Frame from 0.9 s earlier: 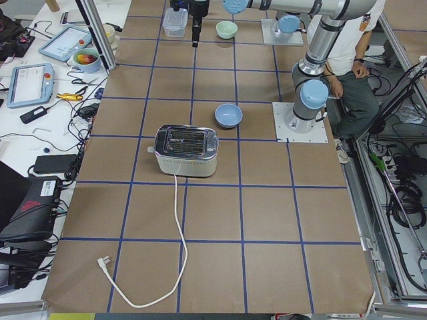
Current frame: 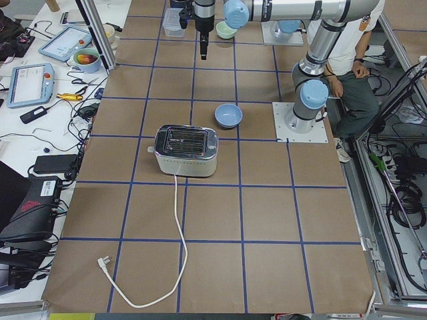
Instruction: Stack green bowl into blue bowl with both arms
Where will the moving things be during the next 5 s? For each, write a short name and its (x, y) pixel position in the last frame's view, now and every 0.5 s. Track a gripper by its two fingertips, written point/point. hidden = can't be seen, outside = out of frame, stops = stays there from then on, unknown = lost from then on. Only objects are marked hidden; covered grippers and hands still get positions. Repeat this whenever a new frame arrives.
blue bowl: (228, 116) (228, 116) (228, 116) (227, 115) (215, 99) (202, 83) (197, 72) (194, 65) stops
left gripper: (204, 60)/(204, 56) (214, 88)/(214, 84) (221, 102)/(221, 97) (227, 111)/(227, 106) (215, 93)/(215, 90) (202, 76)/(202, 73) (196, 65)/(196, 62) (192, 58)/(192, 56) (188, 60)/(189, 56) (185, 61)/(186, 57) (188, 58)/(189, 54)

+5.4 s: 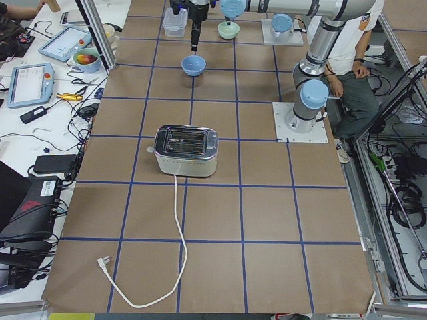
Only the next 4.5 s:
green bowl: (228, 30) (215, 38) (203, 46) (191, 54) (192, 57) (193, 60) stops
right gripper: (228, 25)/(228, 22) (215, 32)/(215, 29) (203, 39)/(203, 36) (191, 45)/(191, 42) (191, 39)/(191, 36) (192, 33)/(192, 30) (192, 28)/(192, 25) outside outside outside

